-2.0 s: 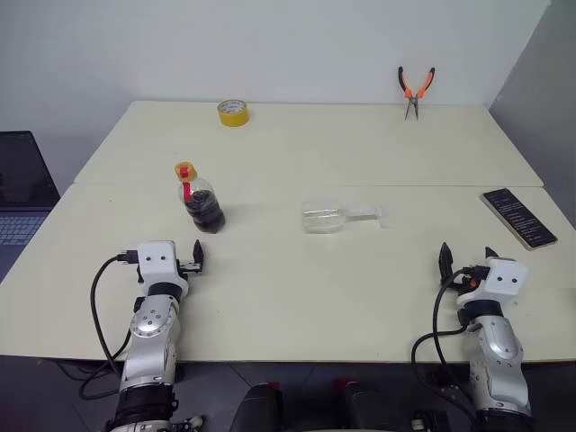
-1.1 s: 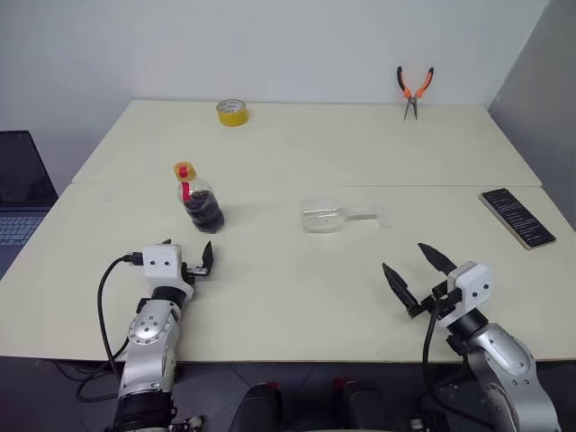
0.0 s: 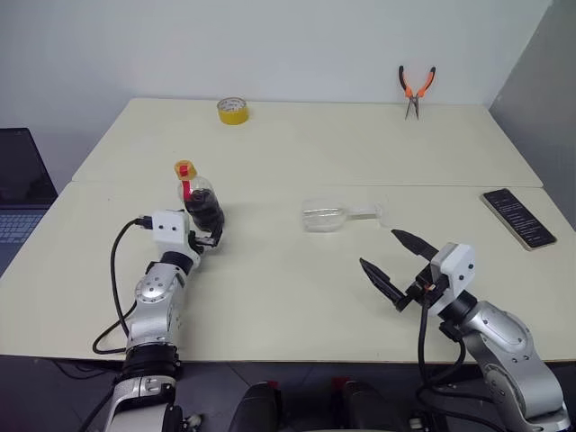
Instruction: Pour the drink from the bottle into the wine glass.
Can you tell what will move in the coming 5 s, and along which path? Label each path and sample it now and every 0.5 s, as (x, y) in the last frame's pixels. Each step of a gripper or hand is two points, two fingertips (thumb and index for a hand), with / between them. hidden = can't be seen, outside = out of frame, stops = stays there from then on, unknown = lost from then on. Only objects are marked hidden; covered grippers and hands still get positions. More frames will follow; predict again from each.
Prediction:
bottle of dark drink: (201, 201) (201, 201) (201, 201) (231, 205) (248, 212) (253, 219) (264, 225) stops
yellow bottle cap: (184, 171) (184, 171) (184, 171) (222, 177) (247, 186) (256, 193) (275, 202) (277, 203) (280, 205) (280, 207) (276, 208)
clear wine glass: (341, 215) (341, 214) (341, 211) (342, 203) (339, 192) (336, 181) (331, 166) (329, 157) (363, 208) (354, 235) (354, 235)
left gripper: (183, 210)/(220, 215) (188, 203)/(226, 206) (191, 199)/(220, 201) (220, 204)/(247, 207) (237, 210)/(264, 216) (243, 216)/(268, 224) (254, 220)/(277, 233) stops
right gripper: (359, 258)/(392, 229) (344, 252)/(374, 220) (339, 249)/(369, 217) (325, 230)/(357, 199) (306, 206)/(339, 180) (288, 199)/(323, 176) (259, 203)/(293, 183) (256, 206)/(290, 185) (265, 207)/(283, 191) (271, 212)/(284, 191) (273, 217)/(292, 180)
human hand: outside (543, 238)/(535, 249) outside outside outside outside outside (348, 161)/(341, 149) (386, 199)/(366, 188) (443, 211)/(439, 203) outside

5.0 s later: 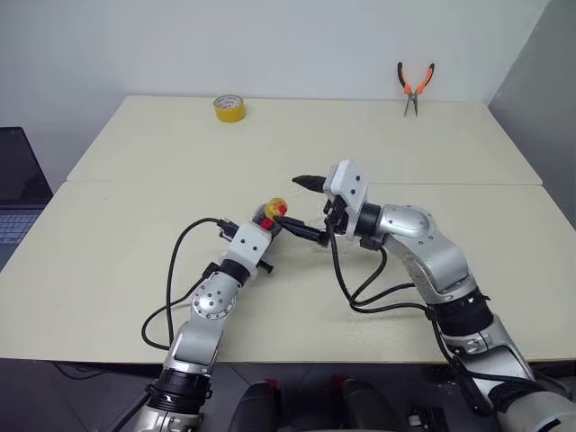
yellow bottle cap: (276, 208) (270, 203) (271, 200) (273, 201) (273, 201) (264, 200) stops
left gripper: (254, 222)/(277, 234) (250, 220)/(274, 230) (250, 218)/(275, 228) (251, 218)/(275, 228) (251, 218)/(275, 228) (246, 218)/(271, 227) stops
right gripper: (273, 217)/(292, 180) (257, 214)/(284, 187) (249, 207)/(281, 186) (260, 202)/(276, 191) (262, 207)/(271, 190) (267, 208)/(288, 182) (260, 205)/(287, 176) (262, 193)/(291, 168) (262, 193)/(291, 169) (253, 197)/(281, 170) (271, 196)/(298, 170)

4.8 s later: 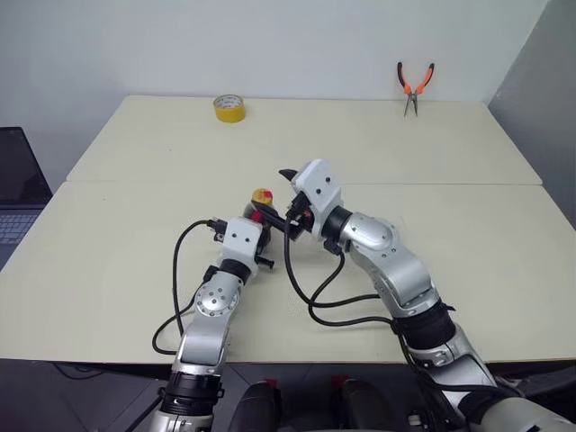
right gripper: (251, 201)/(278, 171) (300, 190)/(328, 168) (242, 206)/(270, 175) (263, 205)/(291, 178) (284, 205)/(312, 181) (292, 205)/(320, 182) (267, 202)/(296, 176) (251, 201)/(279, 173) (252, 200)/(281, 173) (274, 199)/(303, 175) (270, 199)/(300, 177)

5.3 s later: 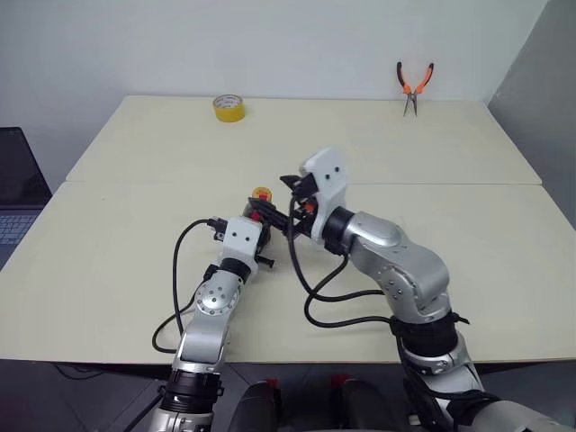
bottle of dark drink: (258, 220) (258, 220) (258, 219) (257, 219) (257, 218) (252, 215) (246, 212) (232, 203) (215, 192) (218, 184) (217, 184)
yellow bottle cap: (262, 197) (262, 197) (261, 195) (267, 192) (314, 202) (369, 241) (412, 272) hidden hidden hidden (418, 274)
left gripper: (246, 217)/(271, 225) (246, 217)/(271, 225) (246, 217)/(271, 225) (246, 216)/(271, 224) (244, 216)/(269, 224) (239, 214)/(265, 221) (232, 212)/(259, 217) (218, 203)/(245, 207) (201, 191)/(227, 193) (203, 185)/(232, 188) (202, 197)/(241, 200)
right gripper: (248, 198)/(279, 177) (247, 199)/(271, 184) (250, 197)/(267, 187) (256, 193)/(273, 185) (303, 205)/(320, 193) (357, 240)/(379, 232) (401, 266)/(429, 259) (387, 255)/(424, 239) (317, 247)/(346, 216) (299, 252)/(326, 220) (309, 259)/(337, 225)

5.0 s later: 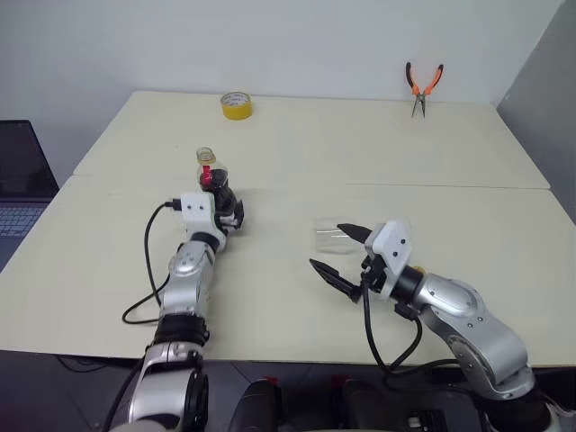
clear wine glass: (359, 236) (359, 236) (358, 235) (356, 232) (331, 193) (311, 189) (311, 204) (323, 205) stops
left gripper: (202, 197)/(241, 200) (230, 223)/(264, 234) (266, 236)/(292, 257) (281, 230)/(305, 257) (265, 234)/(289, 256) (249, 237)/(269, 264) (253, 232)/(273, 260) (257, 229)/(276, 260) (260, 232)/(278, 262) (251, 233)/(275, 255) (230, 228)/(260, 242)
right gripper: (309, 259)/(337, 225) (344, 258)/(363, 224) (369, 249)/(379, 217) (371, 234)/(374, 214) (347, 206)/(352, 195) (303, 212)/(316, 210) (305, 221)/(317, 220) (296, 230)/(325, 217) (311, 257)/(336, 234) (326, 276)/(350, 249) (335, 279)/(362, 247)

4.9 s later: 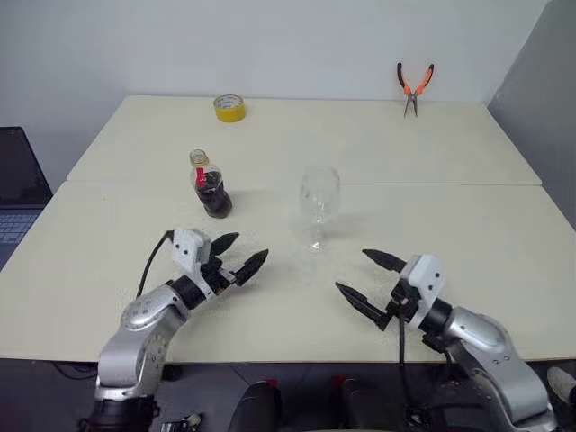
bottle of dark drink: (211, 185) (216, 184) (216, 184) (219, 183) (231, 177) (251, 163) (295, 147) (287, 146) (288, 147) (291, 142) (292, 137)
left gripper: (239, 233)/(268, 249) (191, 207)/(229, 214) (194, 193)/(234, 200) (203, 184)/(237, 189) (218, 176)/(244, 183) (238, 163)/(264, 171) (279, 143)/(298, 161) (273, 138)/(288, 159) (275, 135)/(285, 157) (280, 128)/(283, 150) (282, 121)/(282, 144)
right gripper: (335, 282)/(362, 250) (335, 267)/(361, 233) (335, 268)/(361, 234) (330, 265)/(357, 228) (328, 263)/(355, 224) (326, 252)/(355, 212) (332, 219)/(368, 182) (325, 216)/(362, 180) (322, 219)/(358, 183) (320, 223)/(356, 187) (320, 224)/(356, 189)

